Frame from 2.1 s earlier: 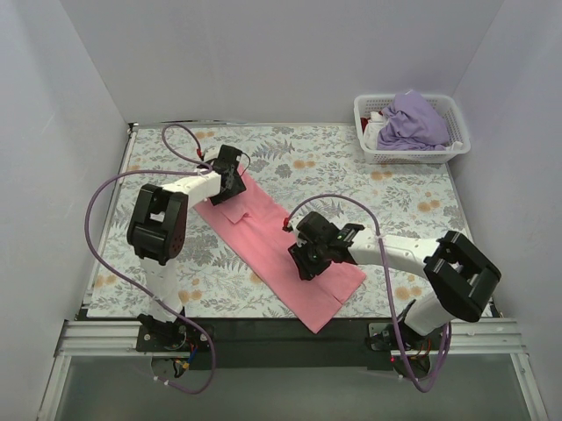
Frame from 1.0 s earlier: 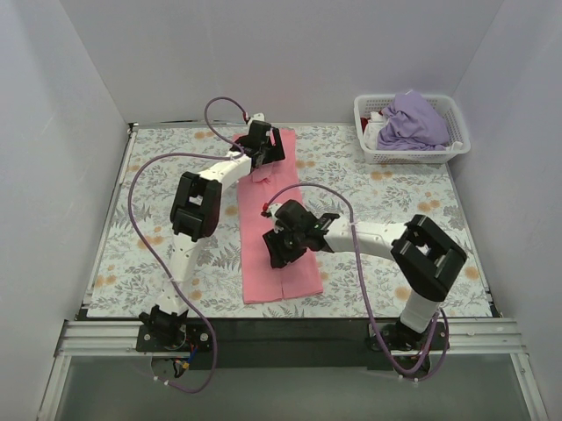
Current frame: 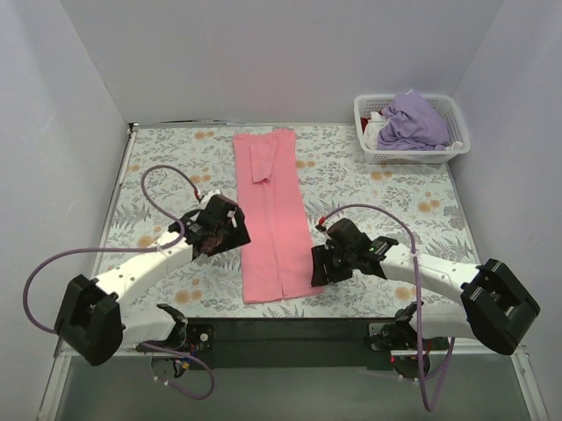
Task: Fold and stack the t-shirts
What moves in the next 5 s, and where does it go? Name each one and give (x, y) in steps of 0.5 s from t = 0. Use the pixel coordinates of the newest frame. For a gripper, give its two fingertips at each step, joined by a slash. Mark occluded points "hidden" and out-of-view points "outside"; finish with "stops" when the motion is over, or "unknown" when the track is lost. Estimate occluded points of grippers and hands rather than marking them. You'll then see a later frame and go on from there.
pink t-shirt: (275, 218) (275, 218) (275, 218) (275, 218) (275, 220) (275, 230) (272, 203) (272, 200) stops
robot's left gripper: (233, 249)/(246, 231) (233, 286)/(242, 269) (239, 293)/(247, 281) (244, 296)/(250, 289) (251, 296)/(251, 296) (251, 298)/(251, 298) (241, 216)/(241, 216) (240, 199)/(240, 199) (241, 201)/(241, 201) (239, 207)/(246, 193) (255, 241)/(259, 236)
robot's right gripper: (311, 283)/(325, 279) (312, 288)/(322, 286) (314, 289)/(316, 289) (315, 289)/(315, 289) (314, 291)/(314, 290) (320, 296)/(321, 296) (306, 220)/(307, 220) (306, 204)/(306, 204) (305, 205)/(305, 205) (302, 199)/(311, 196) (290, 215)/(293, 213)

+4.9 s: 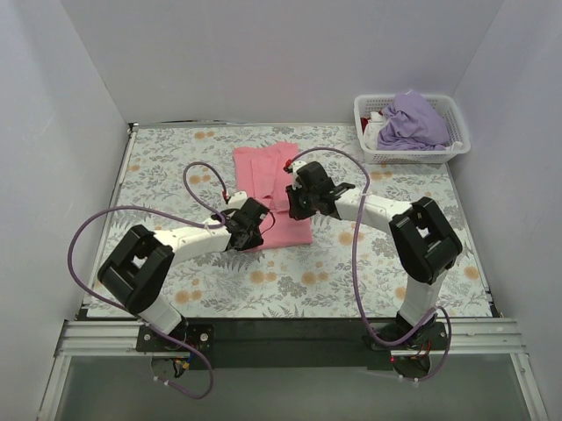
pink t-shirt: (272, 197) (272, 197) (264, 205) (262, 211) stops
robot's left gripper: (254, 241)/(258, 236) (256, 243)/(260, 238) (253, 253)/(257, 249) (248, 263)/(252, 258) (248, 263)/(252, 258) (247, 268)/(251, 262) (245, 270)/(249, 264) (246, 270)/(250, 264) (246, 271)/(250, 265) (239, 233)/(242, 226) (231, 213)/(232, 209)
robot's right gripper: (291, 213)/(293, 212) (286, 212)/(289, 211) (272, 181)/(278, 178) (265, 213)/(268, 211) (255, 232)/(257, 230) (247, 205)/(250, 202) (256, 200)/(261, 197) (256, 232)/(259, 229) (253, 201)/(257, 198) (269, 190)/(275, 187) (280, 205)/(285, 205)

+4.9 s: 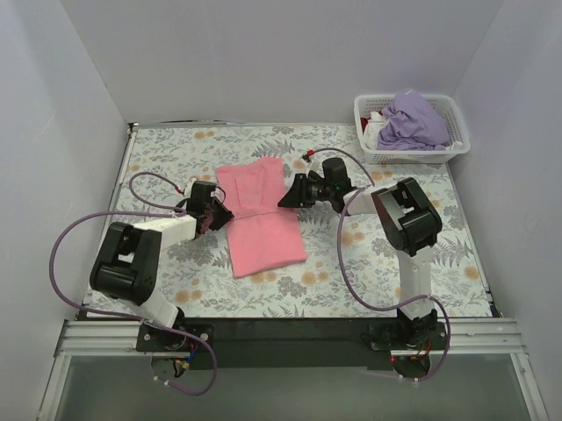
pink t-shirt: (260, 217) (261, 209) (261, 209) (261, 209) (264, 213) (264, 214) (264, 214) (264, 214) (263, 216) (264, 218) (268, 231)
robot's left gripper: (231, 214)/(232, 211) (234, 204)/(235, 195) (244, 236)/(246, 228) (238, 256)/(239, 251) (230, 258)/(235, 240) (229, 271)/(238, 256) (233, 267)/(237, 261) (240, 265)/(240, 265) (244, 267)/(244, 267) (245, 268)/(245, 268) (251, 282)/(251, 282)
robot's right gripper: (278, 203)/(283, 202) (289, 203)/(293, 204) (272, 242)/(276, 241) (275, 258)/(279, 258) (287, 255)/(293, 255) (306, 259)/(322, 254) (303, 263)/(319, 256) (296, 259)/(311, 253) (302, 261)/(313, 256) (306, 260)/(311, 258) (314, 278)/(314, 278)

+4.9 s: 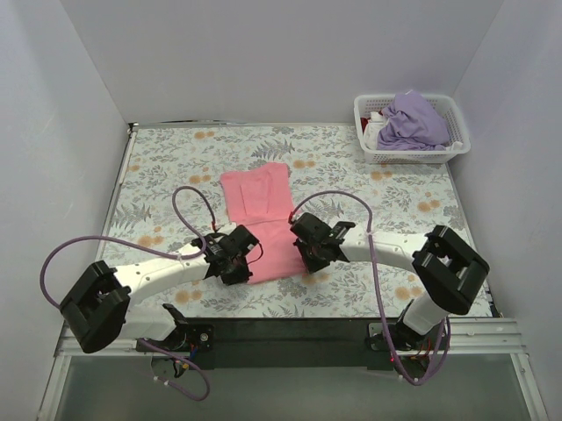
pink t-shirt: (264, 225) (284, 259) (285, 246) (283, 238) (281, 232) stops
robot's left gripper: (248, 277)/(248, 277) (263, 301)/(263, 301) (257, 252)/(257, 252) (248, 229)/(248, 229) (240, 218)/(240, 218) (244, 215)/(244, 215) (238, 215)/(246, 199) (233, 226)/(240, 207) (240, 220)/(246, 207) (246, 213)/(247, 211) (249, 207)/(249, 207)
robot's right gripper: (310, 268)/(310, 268) (331, 291)/(331, 291) (324, 245)/(324, 245) (315, 216)/(315, 216) (305, 210)/(305, 210) (306, 210)/(306, 210) (307, 202)/(316, 199) (303, 196)/(311, 194) (298, 200)/(304, 198) (297, 199)/(299, 199) (301, 194)/(301, 194)

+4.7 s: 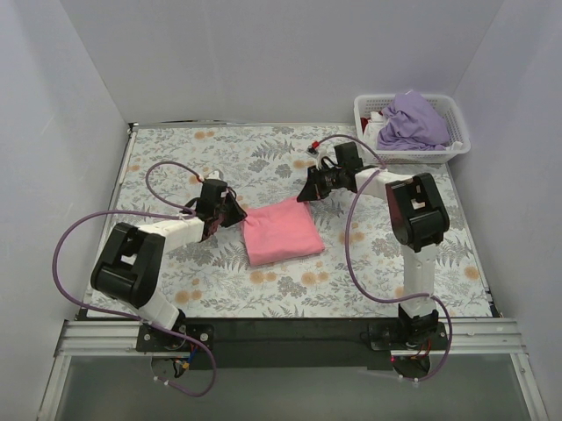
robot's left gripper: (247, 212)/(247, 212) (250, 206)/(250, 206) (242, 213)/(249, 200) (252, 197)/(255, 190) (252, 208)/(254, 200) (273, 207)/(278, 195) (261, 253)/(262, 250) (245, 252)/(249, 240) (234, 249)/(238, 236) (247, 254)/(251, 244) (254, 258)/(254, 256)
robot's right gripper: (298, 198)/(298, 198) (303, 193)/(303, 193) (302, 197)/(307, 196) (289, 192)/(293, 191) (292, 201)/(296, 201) (299, 208)/(303, 207) (305, 244)/(309, 245) (287, 234)/(291, 233) (264, 251)/(268, 253) (266, 245)/(269, 245) (294, 248)/(298, 249)

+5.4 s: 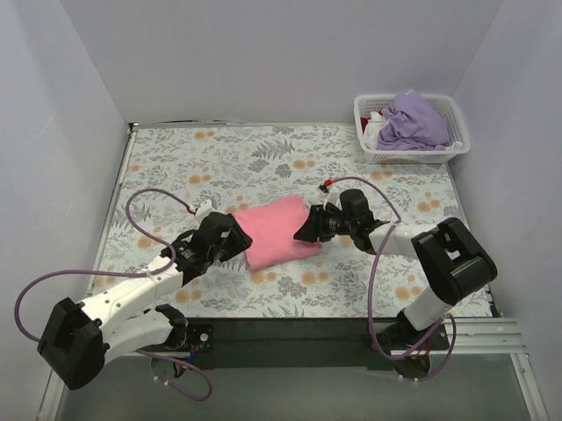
pink t-shirt: (278, 232) (278, 232) (278, 232) (284, 230) (338, 216) (389, 205) (408, 204) (418, 204) (421, 203) (425, 200) (431, 195)
robot's left gripper: (244, 245)/(248, 233) (217, 218)/(230, 203) (212, 223)/(225, 208) (208, 222)/(221, 207) (205, 220)/(217, 205) (203, 219)/(215, 204) (203, 221)/(215, 206) (203, 221)/(215, 206) (204, 221)/(215, 206) (204, 223)/(216, 208) (205, 225)/(217, 210)
robot's right gripper: (294, 235)/(302, 234) (308, 236)/(321, 233) (301, 236)/(313, 233) (310, 234)/(310, 234) (372, 217)/(372, 217) (425, 202)/(425, 202) (441, 198)/(455, 199) (384, 195)/(401, 194) (379, 215)/(391, 212) (399, 206)/(399, 206) (403, 201)/(403, 201)

